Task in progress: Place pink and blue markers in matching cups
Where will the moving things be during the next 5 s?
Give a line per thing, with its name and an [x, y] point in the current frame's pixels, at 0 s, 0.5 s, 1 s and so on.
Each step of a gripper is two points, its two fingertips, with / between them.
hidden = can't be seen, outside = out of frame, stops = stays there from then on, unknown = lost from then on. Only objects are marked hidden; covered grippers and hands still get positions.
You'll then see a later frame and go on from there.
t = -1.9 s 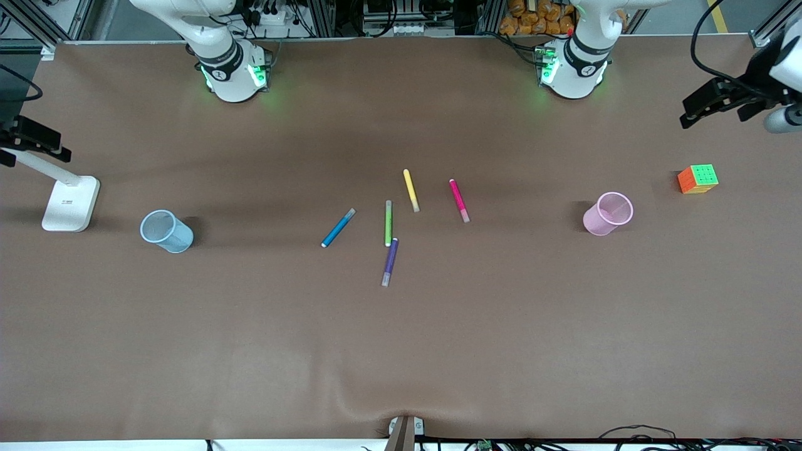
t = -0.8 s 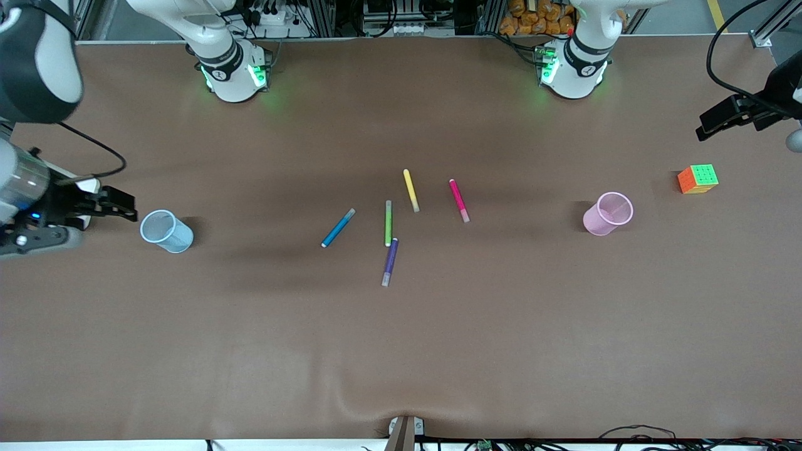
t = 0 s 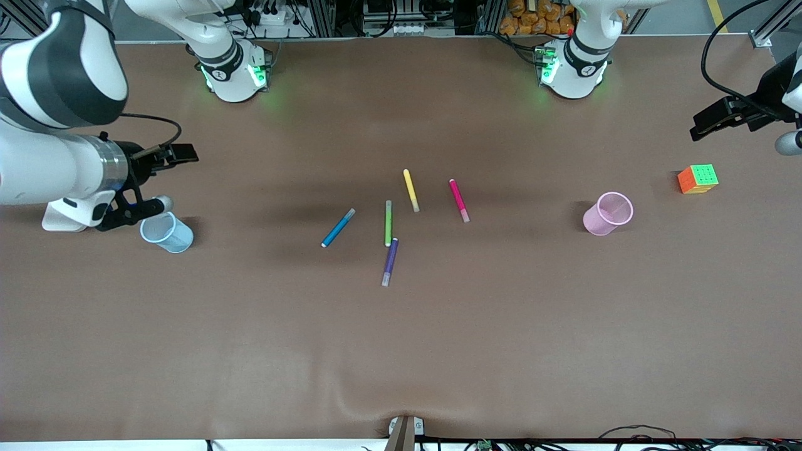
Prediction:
robot's left gripper: [697, 138]/[750, 129] [689, 138]/[741, 128] [677, 140]/[729, 132] [660, 145]/[712, 139] [640, 148]/[689, 142] [621, 155]/[670, 150] [613, 161]/[660, 157] [609, 177]/[655, 173] [611, 190]/[655, 185] [595, 197]/[636, 192] [542, 203]/[580, 194]
robot's right gripper: [155, 169]/[195, 156] [176, 133]/[221, 131] [185, 200]/[227, 202] [185, 236]/[224, 242] [179, 225]/[215, 235] [239, 215]/[271, 230] [296, 199]/[325, 217] [310, 199]/[335, 216] [327, 203]/[348, 218] [340, 208]/[356, 219] [350, 211]/[354, 214]

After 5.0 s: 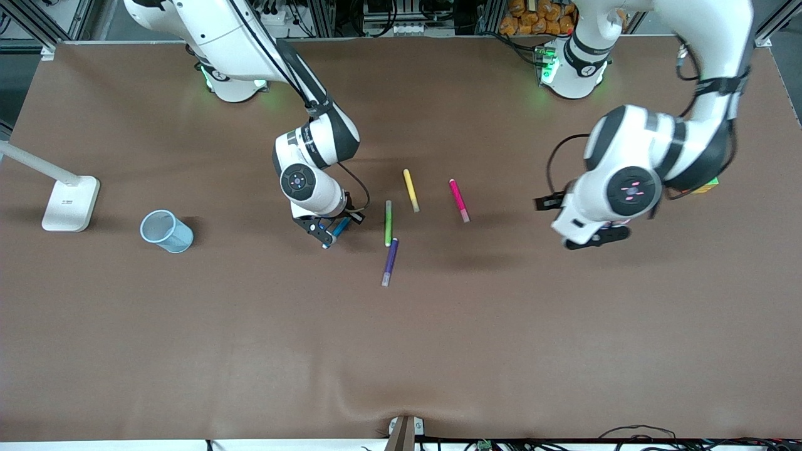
blue marker: [338, 229] [310, 230] [235, 226] [175, 217] [153, 208] [157, 213] [162, 219] [167, 224] stops
pink marker: [459, 200] [459, 200] [459, 200] [459, 200] [460, 202] [462, 207] [481, 212] [543, 210] [613, 200] [651, 200] [647, 202]
robot's left gripper: [548, 202]/[586, 194] [491, 206]/[525, 195] [462, 222]/[485, 212] [458, 223]/[476, 213] [457, 219]/[471, 211] [462, 217]/[466, 214] [489, 231]/[494, 228] [559, 230]/[564, 227] [636, 218]/[642, 214] [672, 215]/[678, 212] [662, 213]/[667, 211]
robot's right gripper: [350, 211]/[355, 214] [330, 206]/[334, 210] [261, 191]/[265, 196] [191, 178]/[195, 182] [162, 178]/[166, 182] [167, 184]/[170, 187] [168, 188]/[171, 191] [159, 192]/[167, 203] [138, 187]/[156, 205] [115, 199]/[137, 215] [71, 211]/[106, 220]

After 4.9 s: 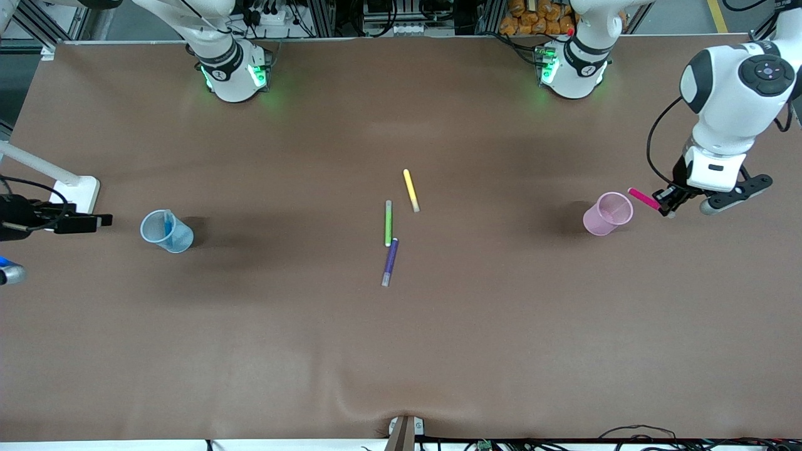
pink marker: [650, 202] [637, 204] [631, 208] [623, 213] [611, 217] stops
robot's left gripper: [666, 214]/[671, 211] [652, 216]/[658, 213] [643, 222]/[648, 220] [639, 224]/[646, 221] [632, 228]/[660, 215] [647, 227]/[682, 211] [660, 225]/[698, 208] [656, 215]/[698, 199] [648, 202]/[692, 188] [662, 187]/[710, 175] [690, 178]/[743, 166]
robot's right gripper: [77, 209]/[110, 219] [51, 207]/[89, 214] [19, 154]/[71, 159] [24, 143]/[76, 149] [34, 125]/[83, 130] [37, 127]/[86, 132] [36, 129]/[85, 133] [23, 131]/[75, 138] stops

